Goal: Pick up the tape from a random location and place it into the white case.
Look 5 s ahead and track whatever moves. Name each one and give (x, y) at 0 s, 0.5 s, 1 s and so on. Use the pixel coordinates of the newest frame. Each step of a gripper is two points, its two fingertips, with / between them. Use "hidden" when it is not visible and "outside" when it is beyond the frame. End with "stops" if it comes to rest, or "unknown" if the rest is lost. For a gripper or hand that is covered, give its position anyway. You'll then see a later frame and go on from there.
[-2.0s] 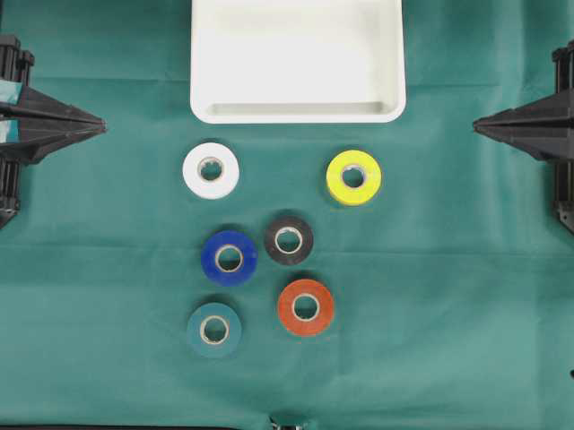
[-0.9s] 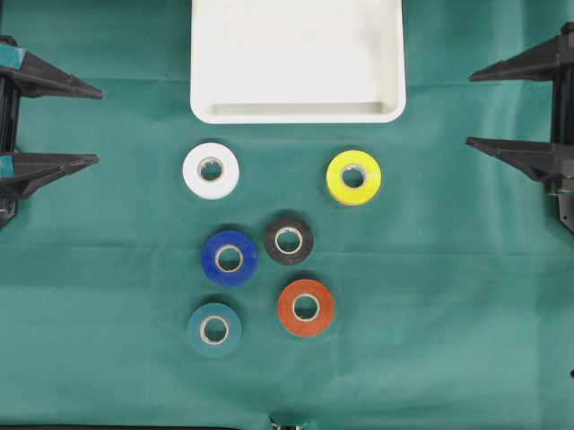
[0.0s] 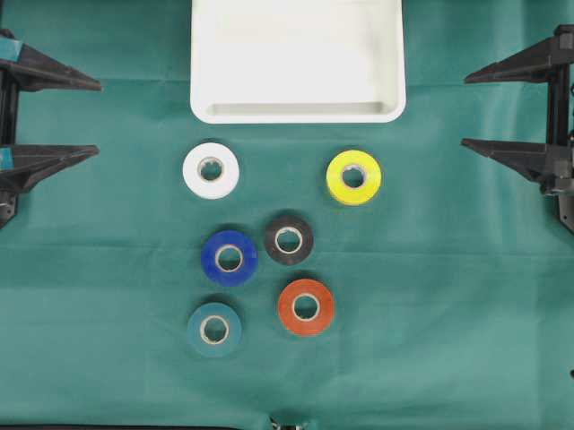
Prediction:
left gripper: (102, 86)/(100, 150) (152, 88)/(151, 151) (245, 99)/(244, 163) (316, 107)/(316, 172) (373, 113)/(372, 179) (408, 118)/(407, 184) (406, 123)/(407, 184) (398, 126)/(398, 186) (392, 129)/(392, 189) (387, 132)/(387, 192) (381, 138)/(380, 198)

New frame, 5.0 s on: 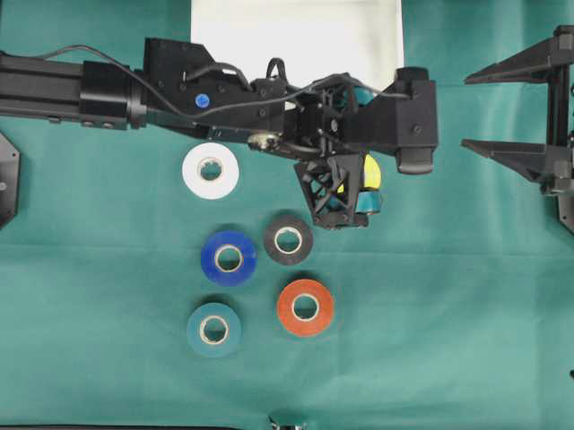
yellow tape roll: (353, 177) (353, 177) (353, 177) (353, 177) (353, 177) (349, 176) (349, 175) (351, 170) (357, 156) (373, 143) (377, 140)
left gripper: (381, 138)/(380, 198) (367, 150)/(365, 208) (358, 156)/(355, 212) (359, 158)/(356, 213) (358, 162)/(355, 211) (353, 183)/(353, 199) (353, 184)/(353, 199) (355, 178)/(354, 194) (362, 163)/(361, 181) (377, 151)/(376, 172) (381, 148)/(380, 169)

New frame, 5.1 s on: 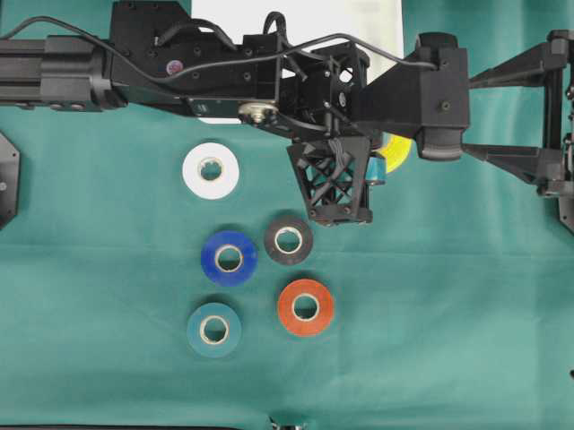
yellow tape roll: (378, 140) (378, 140) (375, 126) (338, 55) (305, 8) (293, 2) (285, 5) (280, 14) (275, 31) (278, 36) (279, 37)
left gripper: (381, 148)/(380, 169) (381, 148)/(380, 169) (378, 134)/(379, 155) (343, 60)/(348, 81) (311, 11)/(319, 30) (298, 3)/(306, 20) (290, 7)/(298, 23) (285, 20)/(292, 36) (281, 36)/(287, 52) (278, 30)/(289, 55) (274, 22)/(291, 60)

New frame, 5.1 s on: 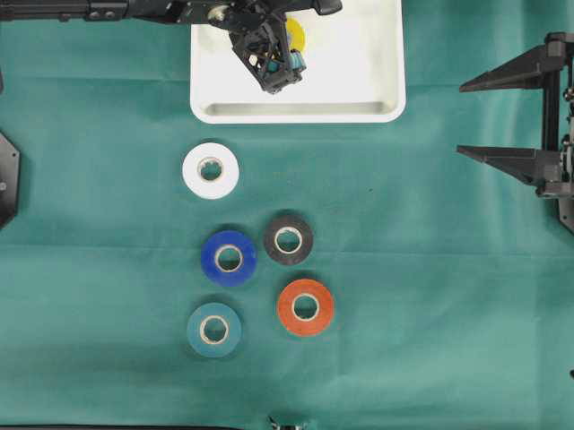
left gripper: (274, 21)/(291, 61) (279, 4)/(300, 40) (280, 0)/(303, 25) (280, 1)/(304, 15) (282, 33)/(295, 92) (237, 57)/(247, 118) (181, 75)/(188, 137) (103, 70)/(106, 134) (88, 70)/(93, 133) (95, 76)/(97, 139) (86, 75)/(89, 139)
right gripper: (459, 90)/(457, 149) (459, 90)/(457, 149) (459, 89)/(457, 149) (459, 89)/(457, 149) (459, 89)/(457, 149) (460, 89)/(457, 149) (460, 88)/(458, 148) (461, 86)/(459, 146) (462, 94)/(461, 155) (460, 129)/(467, 191) (459, 165)/(472, 226)

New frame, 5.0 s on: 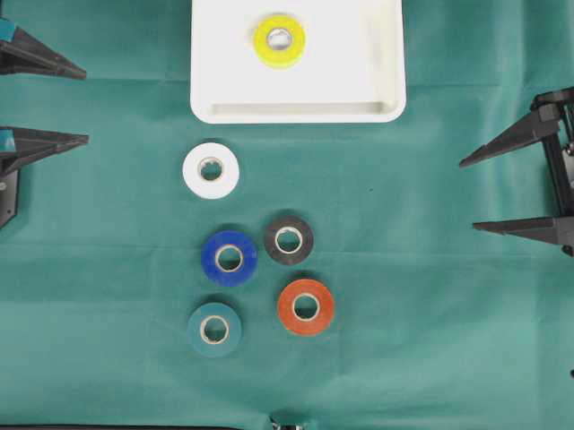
right gripper: (459, 165)/(473, 226) (454, 166)/(466, 227) (399, 161)/(409, 223) (321, 158)/(329, 220) (291, 157)/(300, 217) (288, 157)/(296, 216) (292, 161)/(297, 217) (296, 162)/(300, 217) (294, 163)/(299, 219) (288, 174)/(292, 228) (286, 181)/(290, 235)

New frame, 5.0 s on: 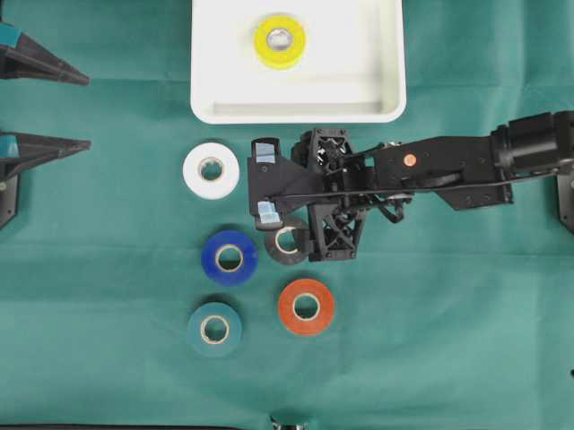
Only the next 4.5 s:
black tape roll: (288, 240) (288, 240) (288, 240) (291, 234) (291, 232) (290, 225) (292, 223) (296, 225) stops
right gripper: (286, 181)/(290, 235) (286, 185)/(289, 239) (286, 188)/(288, 238) (288, 204)/(289, 226) (288, 209)/(289, 223) (287, 200)/(288, 215) (288, 197)/(289, 212) (292, 197)/(293, 214) stops

